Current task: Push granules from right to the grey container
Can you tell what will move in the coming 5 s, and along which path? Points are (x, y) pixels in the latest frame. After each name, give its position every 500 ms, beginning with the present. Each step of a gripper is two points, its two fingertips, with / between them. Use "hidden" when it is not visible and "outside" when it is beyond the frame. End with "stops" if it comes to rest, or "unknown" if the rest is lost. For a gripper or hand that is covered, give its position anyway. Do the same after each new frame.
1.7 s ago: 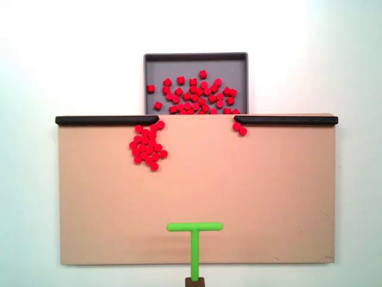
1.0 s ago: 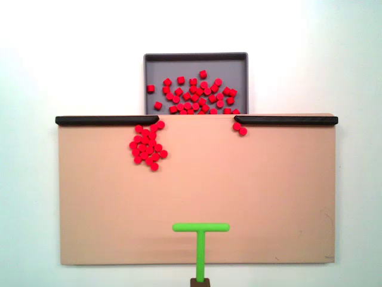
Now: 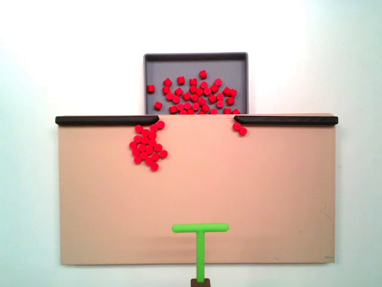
green T-shaped pusher: (200, 254) (211, 254) (221, 255) (239, 252) (279, 234) (287, 210) (295, 185) (296, 170) (290, 164) (286, 158) (284, 154)
black robot gripper: outside outside outside outside (289, 267)/(311, 252) (310, 235)/(321, 212) (320, 209)/(328, 184) (320, 193)/(328, 168) (314, 185)/(322, 161) (310, 180)/(318, 156) (308, 177)/(316, 152)

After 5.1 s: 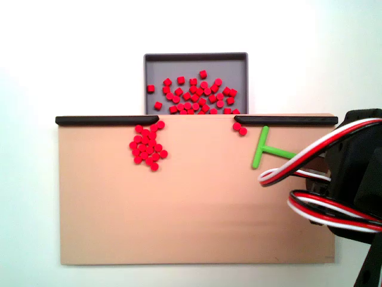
green T-shaped pusher: (284, 154) (278, 152) (271, 152) (266, 151) (261, 150) (255, 148) (248, 147) (248, 143) (247, 139) (241, 133) (234, 124)
red cylindrical granule: (237, 127) (237, 127) (236, 127) (235, 127) (232, 126) (229, 125) (222, 124) (222, 124) (221, 123) (214, 118) (211, 112)
red cylindrical granule: (243, 132) (243, 132) (241, 132) (239, 133) (234, 133) (228, 133) (220, 132) (220, 132) (218, 130) (211, 125) (199, 109)
black robot gripper: (308, 176)/(316, 152) (302, 173)/(309, 149) (296, 172)/(302, 147) (291, 170)/(297, 146) (286, 168)/(292, 144) (281, 166)/(286, 142) (273, 164)/(278, 140) (271, 163)/(278, 139) (267, 161)/(277, 137) (257, 157)/(270, 135) (240, 149)/(259, 133)

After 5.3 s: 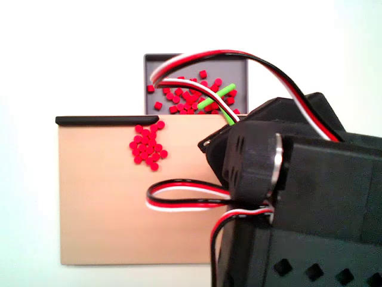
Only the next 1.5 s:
green T-shaped pusher: (230, 118) (209, 109) (202, 251) (202, 262)
black robot gripper: (230, 145)/(252, 132) (197, 149)/(227, 145) outside outside

